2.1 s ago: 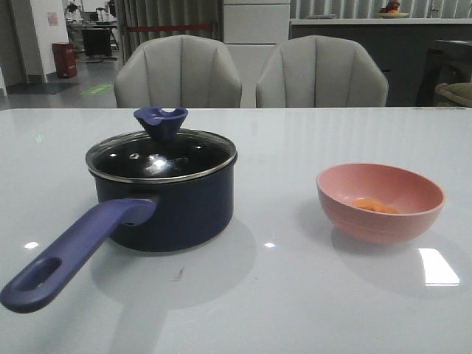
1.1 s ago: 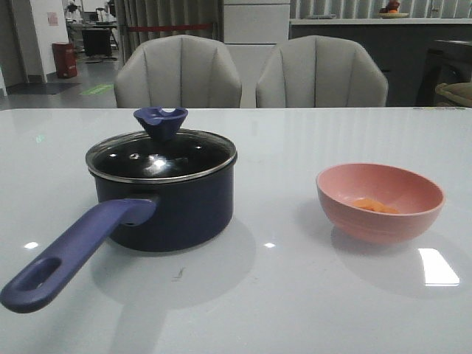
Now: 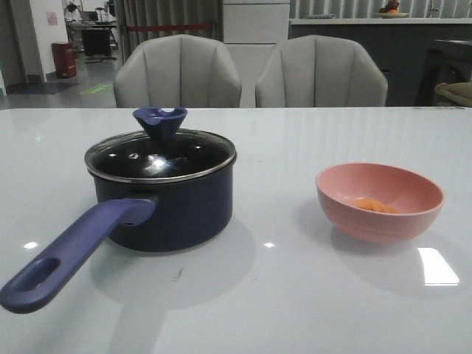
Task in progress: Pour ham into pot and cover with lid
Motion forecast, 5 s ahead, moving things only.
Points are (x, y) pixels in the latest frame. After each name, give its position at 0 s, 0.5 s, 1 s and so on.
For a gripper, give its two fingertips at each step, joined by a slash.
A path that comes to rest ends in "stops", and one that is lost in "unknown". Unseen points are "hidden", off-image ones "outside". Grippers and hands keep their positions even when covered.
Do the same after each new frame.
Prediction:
glass lid with blue knob: (161, 150) (161, 150) (161, 150) (161, 150) (161, 150) (161, 150) (160, 149) (158, 142) (85, 111) (14, 156) (13, 214)
left gripper: outside outside outside (9, 48)/(87, 41) (122, 96)/(192, 97) (131, 119)/(200, 121) (135, 122)/(194, 123) (134, 115)/(193, 116) (58, 83)/(116, 82) outside (0, 186)/(1, 185)

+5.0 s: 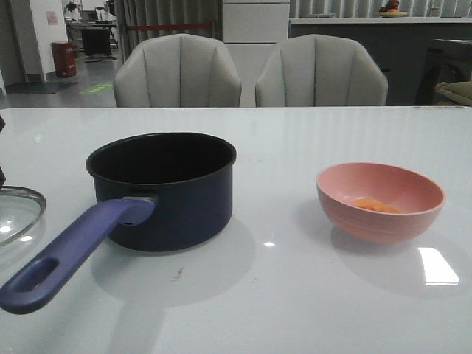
pink bowl: (381, 203) (381, 203) (381, 203) (381, 203) (381, 203) (381, 203) (381, 203) (381, 203) (377, 195) (372, 183) (366, 171)

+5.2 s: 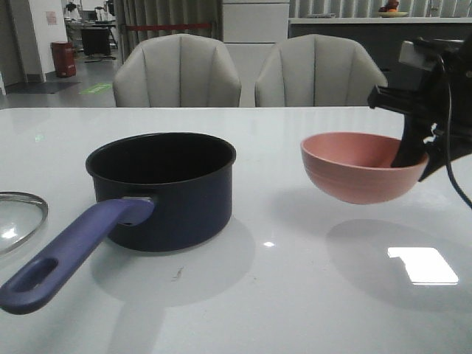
pink bowl: (364, 167) (244, 77) (159, 44) (142, 52) (148, 62) (150, 84) (155, 54) (180, 29) (282, 50) (390, 110) (386, 188)
ham slices: hidden (237, 89) (162, 80) (153, 94) (160, 110) hidden hidden hidden hidden hidden hidden
right gripper: (397, 168)/(420, 180) (278, 79)/(300, 85) (189, 39)/(211, 48) (149, 59)/(176, 68) (159, 90)/(183, 91) (169, 124)/(188, 118) (184, 65)/(206, 65) (216, 14)/(241, 19) (310, 41)/(336, 44) (416, 107)/(440, 108) (411, 181)/(437, 182)

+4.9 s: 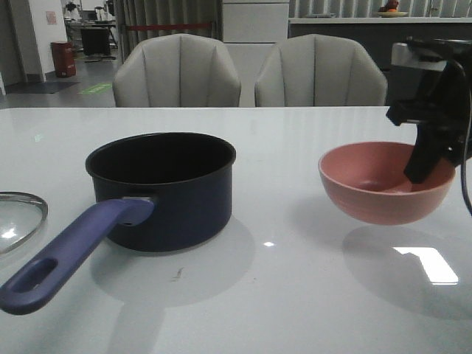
pink bowl: (386, 182) (386, 206) stops
right gripper: (413, 179)/(437, 178) (404, 187)/(436, 190) (437, 127)/(471, 131) outside outside outside outside outside outside outside outside

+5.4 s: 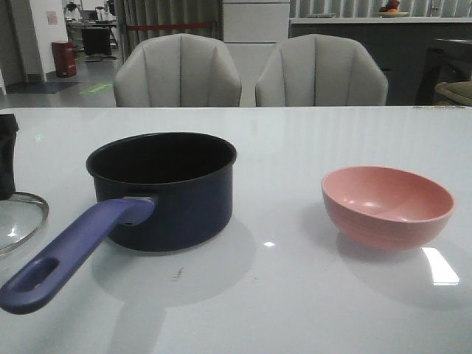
glass lid with blue knob: (15, 222) (15, 222) (15, 221) (16, 174) (48, 95) (157, 124) (157, 148) (159, 151) stops
left gripper: (0, 199)/(8, 198) (0, 206)/(5, 205) (0, 206)/(2, 203) (0, 159)/(7, 156) (17, 78)/(65, 73) (126, 104)/(181, 103) (132, 126)/(185, 128) (133, 131)/(189, 133) (101, 73)/(150, 75) (83, 41)/(128, 43) outside

